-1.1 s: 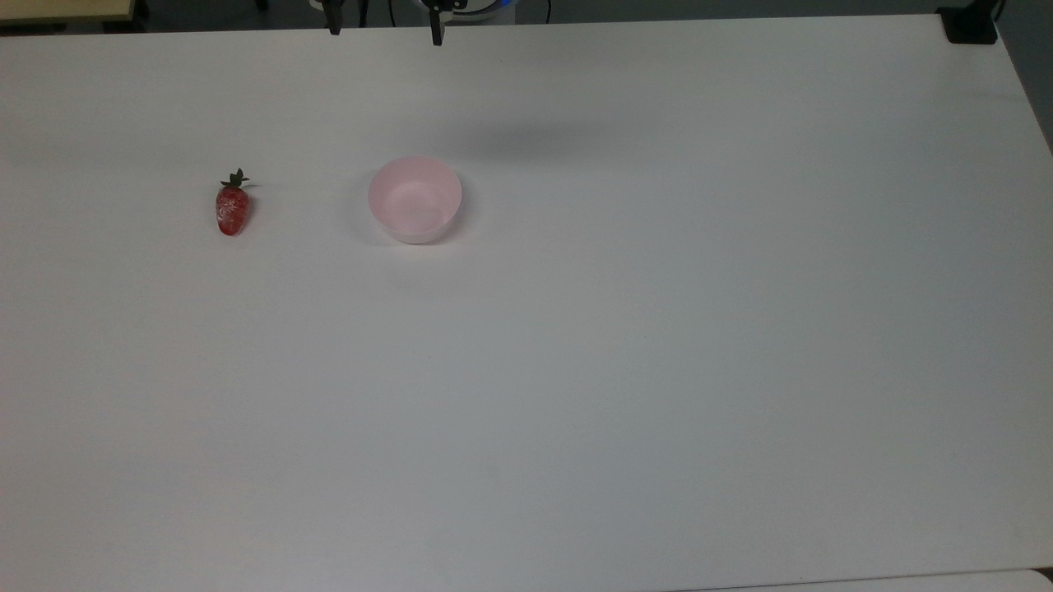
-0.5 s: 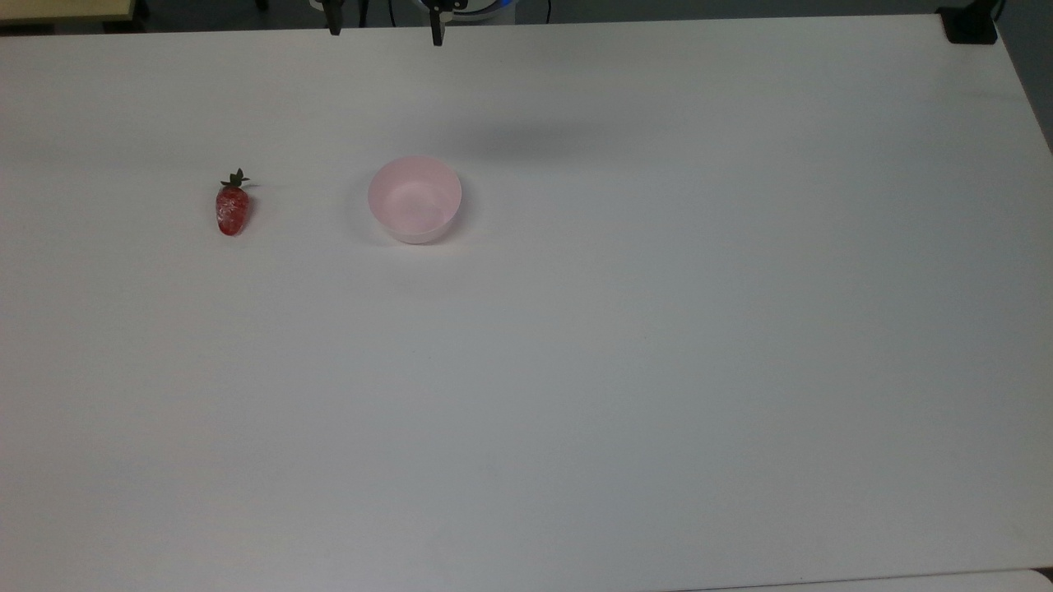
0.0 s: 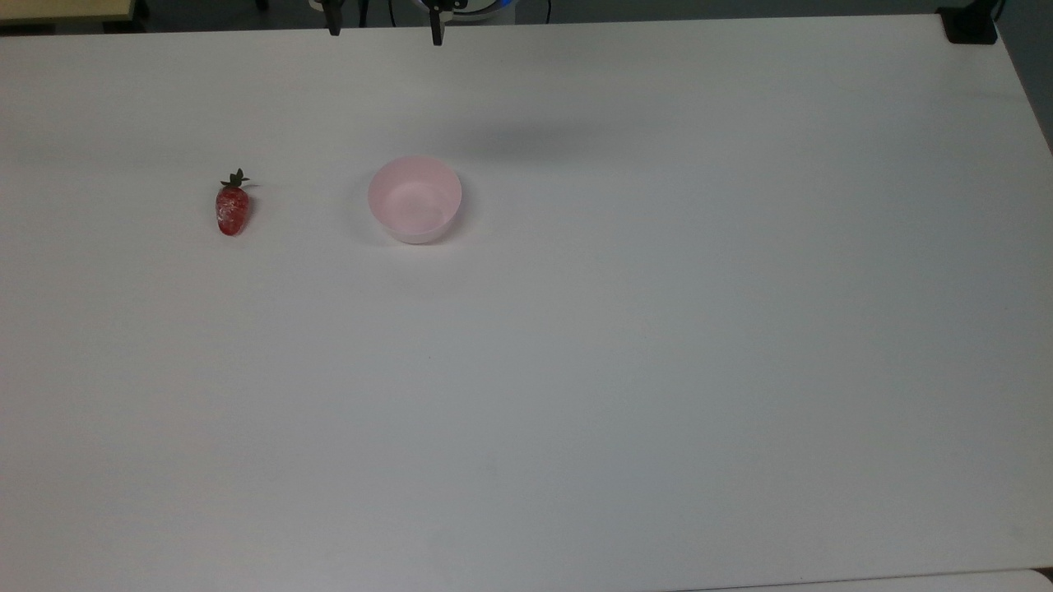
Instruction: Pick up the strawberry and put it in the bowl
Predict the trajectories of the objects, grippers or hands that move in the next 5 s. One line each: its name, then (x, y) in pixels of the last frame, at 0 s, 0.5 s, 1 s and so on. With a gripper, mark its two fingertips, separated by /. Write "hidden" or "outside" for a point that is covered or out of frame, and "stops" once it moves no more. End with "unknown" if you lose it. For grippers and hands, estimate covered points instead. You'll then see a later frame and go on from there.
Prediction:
red strawberry: (232, 206) (232, 206) (232, 206) (232, 206) (232, 206) (231, 207) (244, 207) (351, 187) (421, 185) (424, 198) (424, 203)
black two-finger gripper: (336, 35)/(438, 44) (238, 67)/(338, 66) (190, 149)/(273, 164) (189, 182)/(262, 206) (196, 198)/(263, 220) (211, 211)/(250, 226) (228, 214)/(264, 226) (333, 195)/(374, 202) (402, 192)/(445, 199) (386, 186)/(456, 203) (351, 84)/(440, 112)

